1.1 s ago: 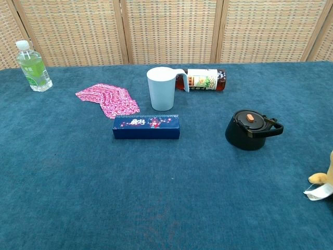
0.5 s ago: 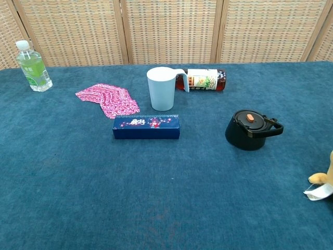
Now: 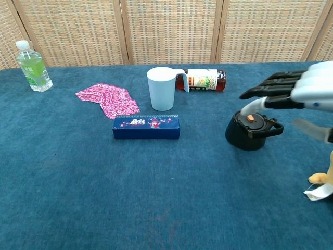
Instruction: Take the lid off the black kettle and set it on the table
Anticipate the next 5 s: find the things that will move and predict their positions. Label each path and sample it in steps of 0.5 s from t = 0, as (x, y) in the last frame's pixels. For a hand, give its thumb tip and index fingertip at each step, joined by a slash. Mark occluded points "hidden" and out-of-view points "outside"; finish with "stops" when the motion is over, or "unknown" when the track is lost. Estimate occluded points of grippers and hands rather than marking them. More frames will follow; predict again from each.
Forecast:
black kettle: (249, 130) (249, 130) (252, 129) (264, 124) (269, 122) stops
black kettle lid with orange knob: (250, 120) (250, 120) (253, 119) (265, 115) (270, 114) stops
five-fingered robot hand: (295, 122)/(243, 113) (275, 133)/(230, 127) (288, 138)/(247, 133) (317, 127)/(278, 123) (323, 114)/(286, 109) (305, 97)/(281, 76) (271, 106)/(260, 96) (268, 110)/(260, 103) (269, 114)/(262, 107) (270, 115)/(264, 109) (270, 115)/(265, 110)

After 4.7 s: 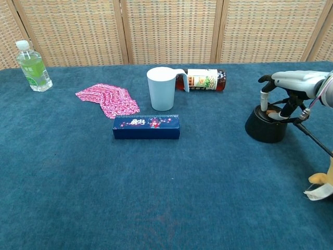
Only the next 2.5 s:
black kettle lid with orange knob: (270, 114) (271, 114) (257, 107) (238, 128) (236, 152) (236, 156)
five-fingered robot hand: (270, 115)/(264, 109) (270, 115)/(266, 110) (257, 108)/(251, 103) (237, 128)/(231, 123) (242, 148)/(217, 118) (286, 122)/(252, 71)

